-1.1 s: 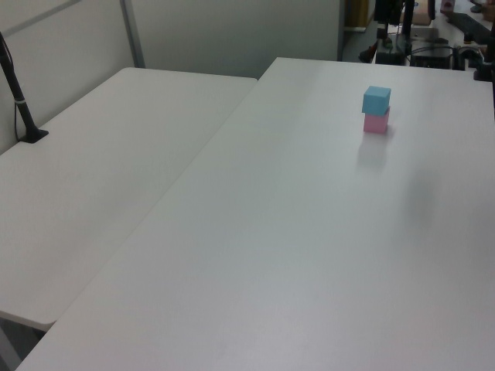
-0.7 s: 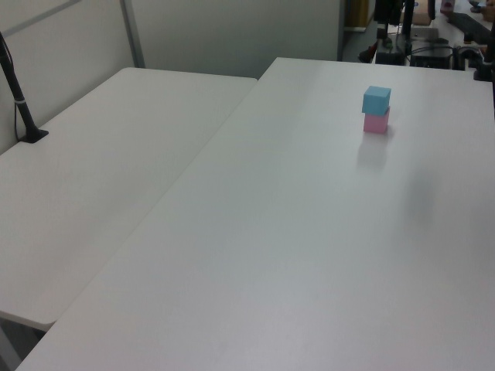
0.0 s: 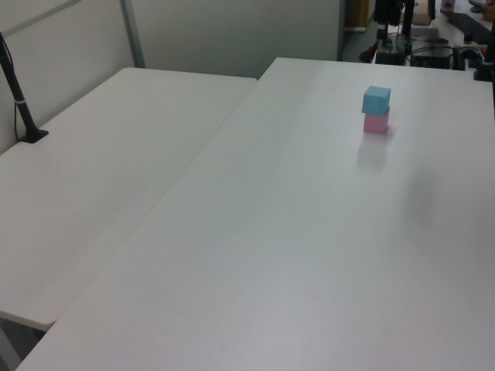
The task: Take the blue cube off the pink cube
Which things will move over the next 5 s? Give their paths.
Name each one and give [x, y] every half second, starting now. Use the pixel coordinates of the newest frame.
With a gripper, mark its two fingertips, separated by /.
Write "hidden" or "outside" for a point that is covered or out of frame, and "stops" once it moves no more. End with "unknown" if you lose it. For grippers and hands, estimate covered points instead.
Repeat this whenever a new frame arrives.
blue cube: [377, 100] [377, 100] [377, 100] [377, 100] [377, 101] [377, 100] [373, 97] [360, 101] [341, 130] [334, 147] [335, 151]
gripper: [395, 25]/[383, 38] [397, 23]/[388, 36] [404, 32]/[398, 47] [392, 67]/[385, 83] [384, 82]/[377, 98] [382, 95]/[376, 110] [383, 89]/[378, 100] [364, 99]/[359, 110] [345, 131]/[338, 142] [340, 144]/[333, 155] [340, 137]/[331, 153]

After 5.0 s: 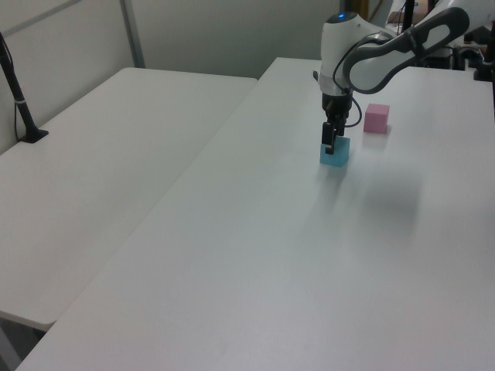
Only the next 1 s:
gripper: [340, 136]/[331, 153] [366, 74]/[354, 89] [396, 37]/[379, 47]

